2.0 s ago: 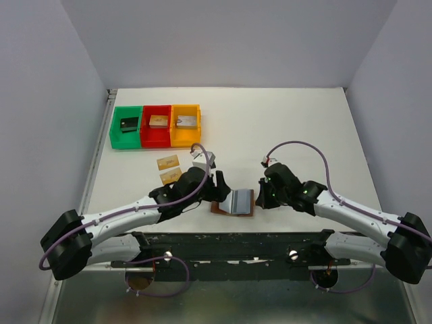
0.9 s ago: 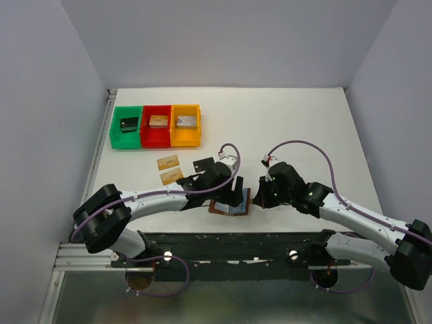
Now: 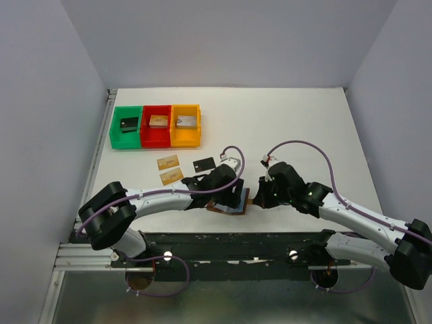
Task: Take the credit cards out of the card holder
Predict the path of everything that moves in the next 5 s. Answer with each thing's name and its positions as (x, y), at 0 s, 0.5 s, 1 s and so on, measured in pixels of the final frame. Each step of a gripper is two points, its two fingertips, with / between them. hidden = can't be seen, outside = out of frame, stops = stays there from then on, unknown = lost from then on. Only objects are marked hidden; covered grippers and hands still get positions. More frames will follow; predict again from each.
brown card holder: (228, 201) (229, 201) (230, 201) (230, 200) (230, 200) (229, 200) (232, 200) (235, 200) stops
robot's left gripper: (223, 195)/(240, 201) (213, 192)/(232, 196) (223, 190)/(243, 197) (224, 192)/(244, 200) (224, 193)/(243, 200) (220, 192)/(239, 199) (204, 194)/(224, 198) (196, 190)/(214, 191) (221, 185)/(230, 187) (225, 191)/(229, 192) (220, 198)/(223, 198)
robot's right gripper: (255, 201)/(255, 201) (256, 200)/(256, 200) (256, 200)/(256, 200) (256, 198)/(256, 198) (256, 198)/(256, 198) (256, 198)/(256, 198) (257, 198)/(257, 198) (258, 194)/(269, 191) (246, 193)/(249, 193) (234, 198)/(237, 198) (230, 200)/(234, 200)

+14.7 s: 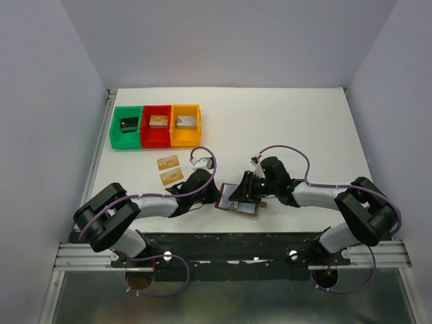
silver credit card: (231, 197) (232, 197) (235, 196) (241, 196) (248, 195) (253, 193) (251, 196) (249, 207) (250, 213) (251, 216) (249, 207)
robot's left gripper: (221, 195)/(221, 195) (221, 195)/(221, 195) (220, 195)/(220, 195) (219, 196)/(219, 196) (216, 197)/(221, 196) (210, 192)/(229, 192) (209, 181)/(227, 185) (231, 189)/(235, 205) (239, 201)/(239, 211) (241, 208)/(241, 211) (242, 210)/(242, 210)
robot's right gripper: (229, 199)/(233, 200) (232, 197)/(234, 198) (235, 197)/(236, 198) (241, 198)/(241, 198) (247, 199)/(247, 199) (255, 194)/(255, 194) (250, 198)/(250, 198) (251, 209)/(251, 209) (253, 219)/(253, 219) (252, 220)/(252, 220) (252, 218)/(255, 208)

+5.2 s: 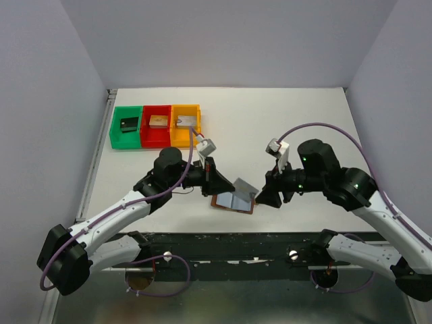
silver credit card: (246, 190) (226, 157) (232, 152) (233, 153) stops
robot's left gripper: (235, 188)/(235, 188) (221, 155)/(221, 155) (228, 149)/(228, 149) (228, 152)/(229, 151) (224, 154)/(227, 152) (217, 151)/(223, 147) (195, 153)/(214, 144) (196, 180)/(213, 175) (200, 185)/(216, 182) (205, 185)/(221, 185) (222, 189)/(236, 191)
robot's right gripper: (256, 200)/(263, 190) (263, 190)/(273, 184) (259, 191)/(269, 186) (256, 192)/(266, 187) (256, 192)/(266, 187) (255, 191)/(267, 186) (253, 196)/(266, 193) (254, 204)/(267, 202) (254, 201)/(263, 200) (260, 199)/(260, 199) (256, 196)/(256, 196)

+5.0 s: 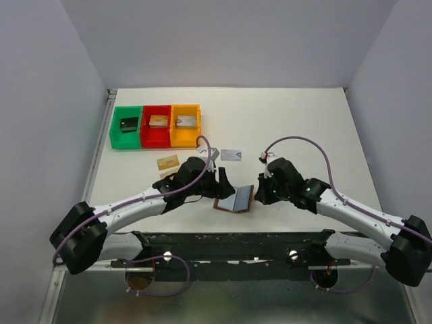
robot's left gripper: (221, 189)/(235, 191) (232, 194)/(246, 197) (234, 195)/(248, 199) (235, 197)/(249, 201) (231, 195)/(245, 199) (227, 191)/(242, 195) (231, 195)/(245, 200) (238, 196)/(251, 203) (232, 197)/(246, 203) stops

